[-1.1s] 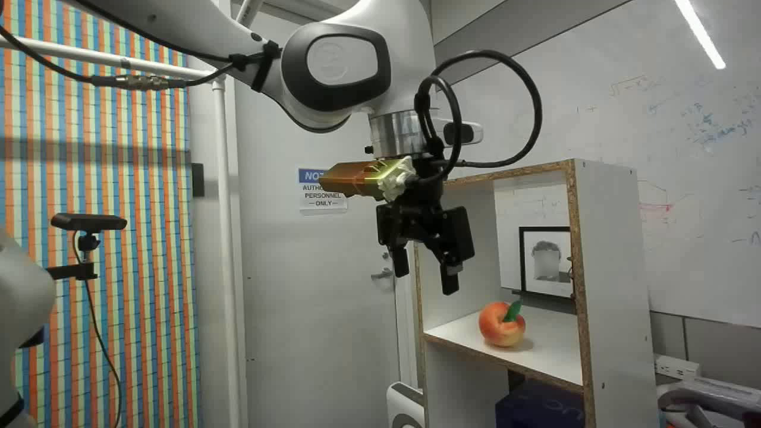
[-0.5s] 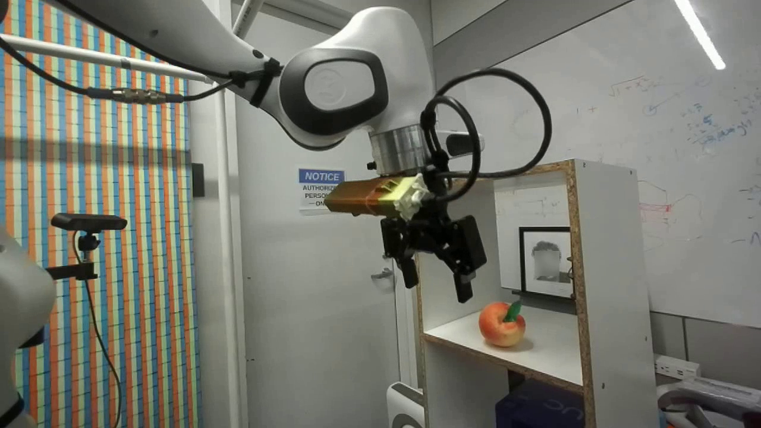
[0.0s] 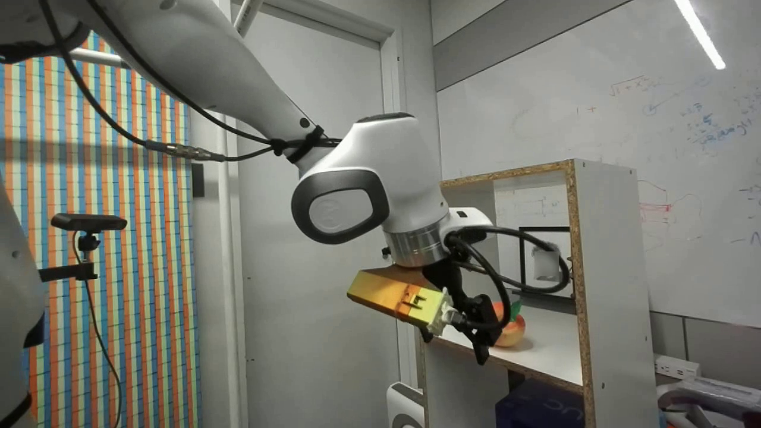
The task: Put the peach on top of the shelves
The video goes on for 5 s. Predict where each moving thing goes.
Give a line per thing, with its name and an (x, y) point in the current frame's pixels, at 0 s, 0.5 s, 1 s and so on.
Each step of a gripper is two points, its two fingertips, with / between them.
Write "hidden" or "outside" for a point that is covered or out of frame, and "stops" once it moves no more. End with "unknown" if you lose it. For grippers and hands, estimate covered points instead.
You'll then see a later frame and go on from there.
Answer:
peach with green leaf: (502, 325) (502, 325) (502, 325) hidden hidden (509, 298) (473, 173) (461, 102) (475, 122) (489, 143) (499, 158)
gripper: (482, 359)/(431, 341) (499, 335)/(449, 320) (522, 340)/(473, 324) (522, 342)/(483, 330) (544, 356)/(497, 346) (545, 344)/(483, 332) (496, 182)/(446, 179) (488, 125)/(456, 122) (509, 178)/(481, 171) (511, 177)/(477, 170) (503, 148)/(467, 149)

